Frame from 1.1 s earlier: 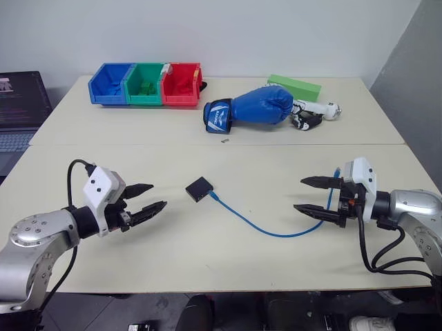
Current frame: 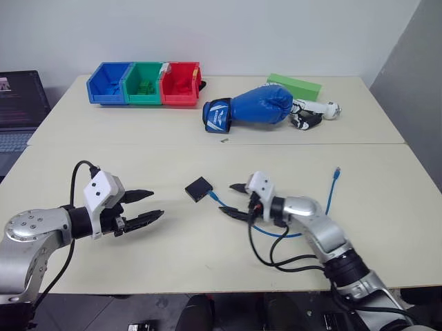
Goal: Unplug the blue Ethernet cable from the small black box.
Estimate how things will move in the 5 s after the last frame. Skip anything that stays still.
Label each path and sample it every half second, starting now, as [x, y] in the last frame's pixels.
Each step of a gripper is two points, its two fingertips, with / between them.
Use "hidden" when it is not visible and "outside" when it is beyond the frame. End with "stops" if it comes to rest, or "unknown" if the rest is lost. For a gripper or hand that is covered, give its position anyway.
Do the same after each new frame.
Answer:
small black box: [199, 189] [199, 190] [201, 191] [213, 196] [214, 203] [212, 205] [210, 207] [211, 208] [211, 210] [210, 212] [210, 214]
blue Ethernet cable: [289, 235] [289, 236] [290, 237] [308, 223] [310, 223] [311, 222] [310, 224] [305, 231] stops
left gripper: [154, 192]/[164, 211] [153, 195]/[163, 214] [153, 191]/[164, 208] [200, 197]/[202, 206] [207, 201]/[210, 208] [212, 201]/[215, 207] [214, 202]/[216, 206] [215, 206]/[215, 212] [215, 208]/[215, 214] [214, 210]/[214, 216] [214, 212]/[214, 218]
right gripper: [229, 186]/[218, 208] [219, 190]/[210, 206] [220, 192]/[218, 196] [234, 182]/[235, 188] [235, 186]/[236, 193] [233, 188]/[235, 195] [232, 190]/[234, 202] [230, 185]/[227, 210] [228, 192]/[223, 211] [229, 194]/[224, 210] [229, 203]/[225, 212]

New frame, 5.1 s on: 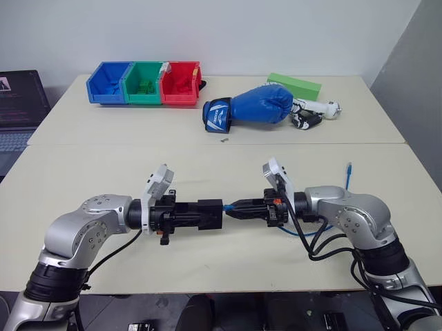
small black box: [210, 214] [210, 215] [211, 215] [212, 216] [212, 219] [206, 211] [190, 186] [175, 160] [157, 154] [152, 160] [148, 165]
blue Ethernet cable: [304, 234] [305, 236] [306, 237] [306, 238] [305, 239] [311, 238] [324, 233] [337, 228] [341, 227] [343, 228] [345, 229]
left gripper: [213, 212]/[213, 219] [214, 213]/[214, 219] [215, 213]/[215, 219] [216, 214]/[216, 220] [216, 217]/[216, 223] [209, 209]/[210, 215] [193, 183]/[195, 188] [177, 158]/[180, 162] [155, 154]/[165, 160] [144, 165]/[161, 173] [133, 172]/[155, 185]
right gripper: [229, 205]/[225, 212] [229, 204]/[226, 212] [228, 202]/[225, 210] [228, 205]/[225, 213] [228, 209]/[225, 216] [238, 202]/[233, 211] [263, 181]/[254, 192] [287, 159]/[275, 174] [280, 156]/[270, 176] [279, 161]/[270, 181] [289, 166]/[280, 185]

